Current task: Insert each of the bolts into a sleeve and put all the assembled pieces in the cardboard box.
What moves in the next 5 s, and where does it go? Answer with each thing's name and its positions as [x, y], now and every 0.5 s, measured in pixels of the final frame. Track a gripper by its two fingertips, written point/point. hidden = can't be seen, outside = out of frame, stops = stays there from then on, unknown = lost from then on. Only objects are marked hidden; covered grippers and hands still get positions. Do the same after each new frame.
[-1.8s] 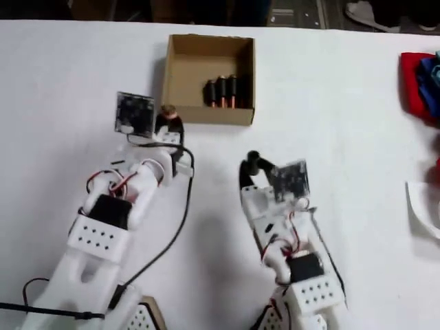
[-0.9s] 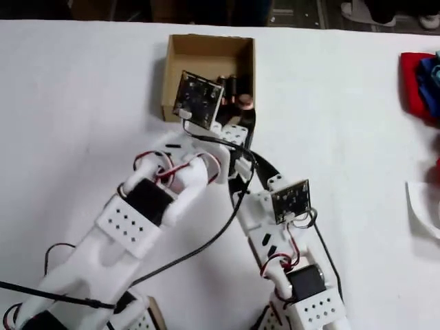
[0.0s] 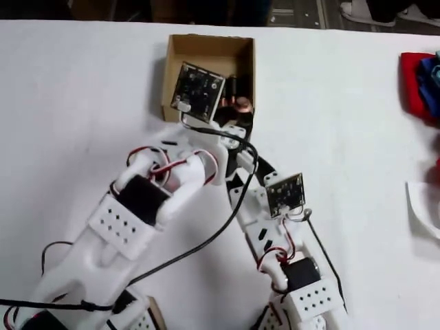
copper bolt: [241, 109] [239, 122] [234, 138] [233, 139] [238, 150] [257, 157] [246, 112] [234, 67] [221, 69] [207, 71] [199, 73]
black sleeve: hidden hidden hidden hidden hidden [257, 161] [246, 115] [235, 69] [221, 71] [208, 72] [199, 75]
left gripper: [248, 113]/[237, 109] [245, 126]/[234, 122] [240, 141]/[229, 137] [239, 142]/[228, 138] [241, 151]/[231, 146] [173, 124]/[151, 118] [150, 154]/[130, 150] [126, 184]/[110, 181] stops
right gripper: [231, 154]/[245, 149] [231, 154]/[245, 149] [230, 155]/[244, 150] [230, 155]/[244, 150] [232, 155]/[246, 151] [250, 155]/[265, 153] [239, 113]/[254, 110] [228, 71]/[243, 66] [215, 73]/[229, 69] [202, 75]/[216, 71] [194, 78]/[208, 74]

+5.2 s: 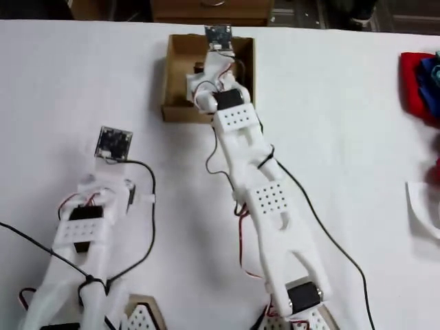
copper bolt: [199, 75] [197, 85] hidden [199, 94] stops
black sleeve: [199, 76] [197, 85] hidden [198, 93] stops
left gripper: [127, 186]/[111, 183] [127, 186]/[111, 183] [127, 186]/[111, 183] [127, 186]/[111, 183] [127, 185]/[110, 182] [122, 180]/[107, 178] [118, 190]/[109, 188] [133, 207]/[125, 205] [143, 221]/[134, 219] [143, 227]/[135, 225] [143, 227]/[135, 225]
right gripper: [194, 79]/[208, 76] [192, 88]/[206, 85] [191, 92]/[206, 88] [194, 86]/[211, 82] [221, 74]/[238, 70] [276, 86]/[296, 82] [301, 179]/[311, 179] [293, 209]/[302, 209] [288, 227]/[297, 227] stops

